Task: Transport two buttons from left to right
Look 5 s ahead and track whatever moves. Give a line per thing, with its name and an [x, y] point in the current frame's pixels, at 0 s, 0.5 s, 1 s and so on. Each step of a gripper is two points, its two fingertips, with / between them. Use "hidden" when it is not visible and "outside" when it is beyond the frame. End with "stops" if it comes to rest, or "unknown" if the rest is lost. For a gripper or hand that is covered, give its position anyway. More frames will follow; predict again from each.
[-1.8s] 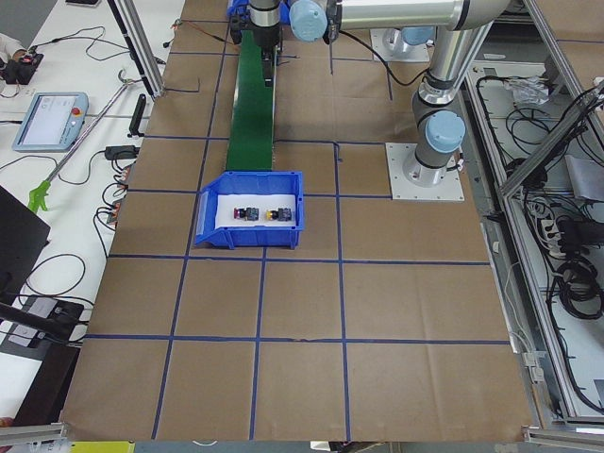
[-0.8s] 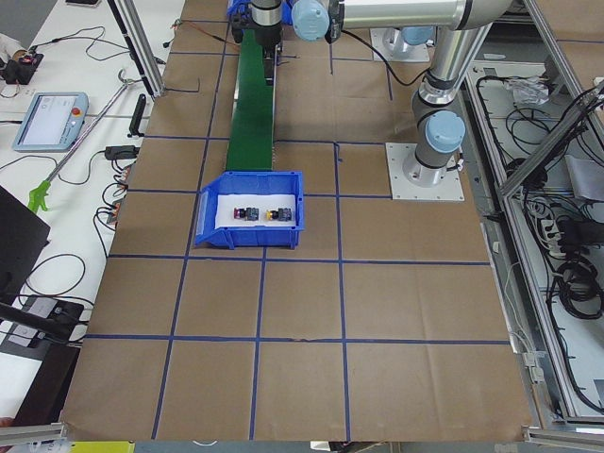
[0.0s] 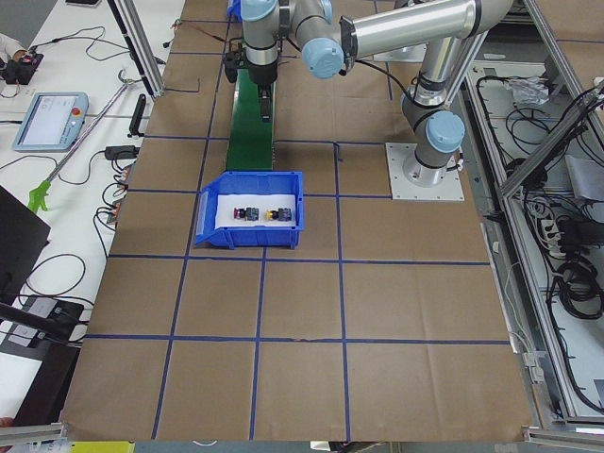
yellow push button: [279, 214] [279, 214] [279, 214] [279, 214] [279, 214] [279, 214] [279, 214] [279, 214] [277, 210] [264, 182] [252, 155]
robot's left gripper: [267, 118]/[266, 97] [270, 162]/[270, 138] [275, 185]/[277, 159] [271, 203]/[272, 178] [273, 216]/[274, 192] [274, 222]/[275, 199] [275, 224]/[276, 201] [277, 219]/[277, 209] [273, 214]/[273, 204] [264, 196]/[264, 185] [249, 165]/[250, 155]

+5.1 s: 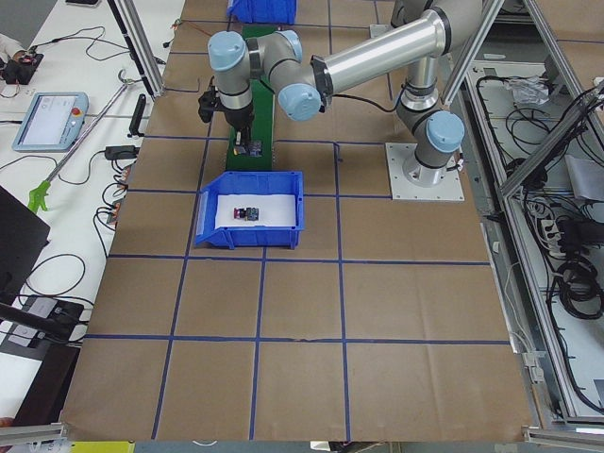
yellow push button: [249, 148] [251, 122] [249, 126] [246, 133] [245, 135] [245, 133] [245, 131] [245, 127] [245, 125] hidden hidden
robot's left gripper: [247, 156]/[249, 146] [249, 127]/[251, 118] [248, 132]/[249, 124] [243, 144]/[245, 136] [241, 145]/[244, 131] [244, 128]/[249, 108] [247, 115]/[251, 95] [242, 133]/[246, 112] [241, 177]/[246, 154] [238, 202]/[243, 177] [236, 220]/[242, 196]

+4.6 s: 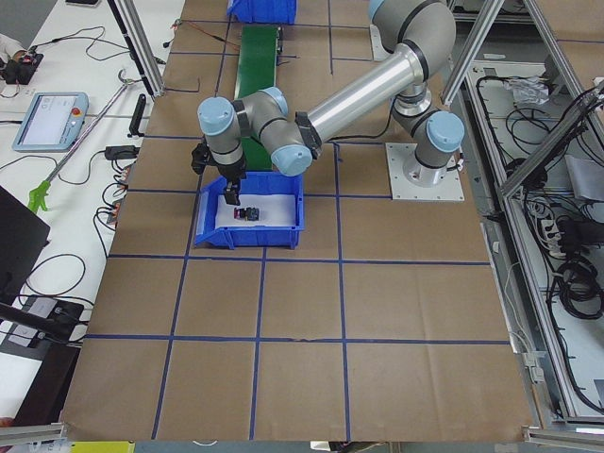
red push button: [246, 213] [246, 213] [246, 213] [246, 211] [245, 207] [245, 190] [246, 167] [245, 149] [244, 130] [244, 123] [245, 131]
robot's left gripper: [237, 204]/[243, 179] [237, 222]/[242, 198] [242, 223]/[247, 200] [244, 223]/[249, 201] [246, 218]/[248, 207] [244, 200]/[246, 189] [245, 172]/[247, 161] [241, 135]/[243, 125] [243, 123]/[245, 114] [245, 135]/[247, 126] [247, 147]/[248, 138]

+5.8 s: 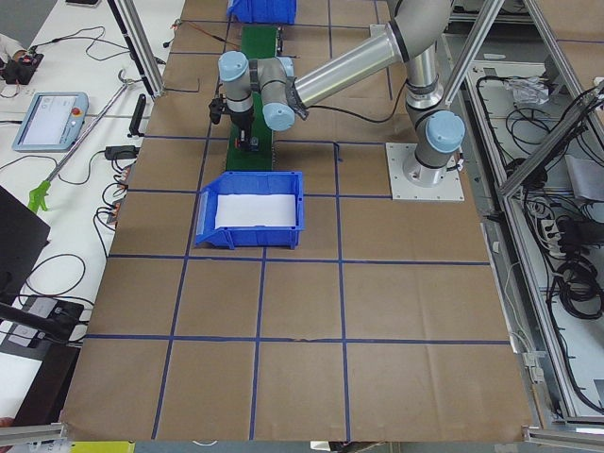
yellow push button: hidden hidden hidden [251, 59] [251, 55] [252, 52] [252, 49] [253, 46] [253, 43] hidden hidden
red push button: [247, 143] [248, 140] [248, 137] [248, 133] [249, 129] [249, 124] [249, 120] [250, 116] [250, 112] [251, 108] [251, 103]
robot's left gripper: [248, 150]/[249, 141] [244, 147]/[246, 130] [254, 126]/[256, 106] [276, 98]/[277, 79] [283, 92]/[285, 72] stops
robot's right gripper: outside outside [288, 3]/outside [279, 6]/outside [272, 22]/[274, 10] [254, 31]/[257, 19] [245, 41]/[248, 30] [247, 49]/[250, 38] [248, 47]/[249, 41] [239, 19]/[241, 14] outside

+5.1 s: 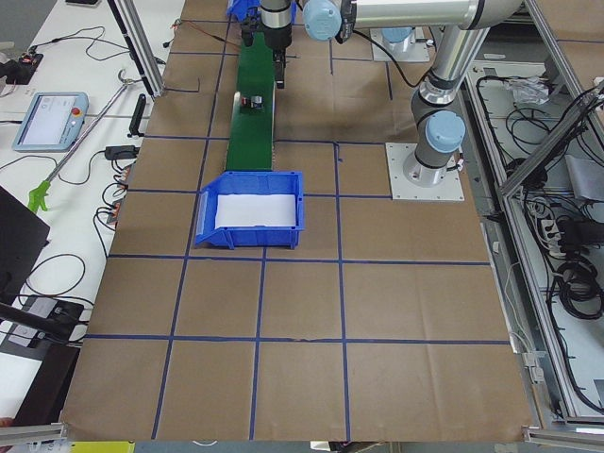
red push button: [251, 102] [251, 99] [252, 97] [252, 93] [253, 90] [253, 86] [253, 82] [253, 78] [253, 75] [254, 71] [254, 68]
robot's right gripper: outside outside outside outside [274, 2]/outside [274, 3]/outside outside outside outside outside outside

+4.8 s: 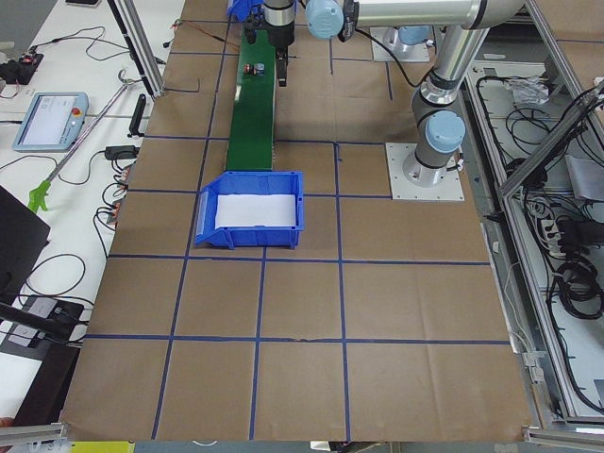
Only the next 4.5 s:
red push button: [254, 69] [254, 65] [254, 62] [254, 60] [254, 56] [254, 52] [255, 48] hidden hidden hidden
robot's right gripper: outside outside outside [250, 13]/[253, 2] [247, 26]/[250, 15] [245, 41]/[248, 31] [248, 49]/[251, 38] [250, 53]/[253, 43] [250, 48]/[251, 43] [247, 16]/[249, 12]

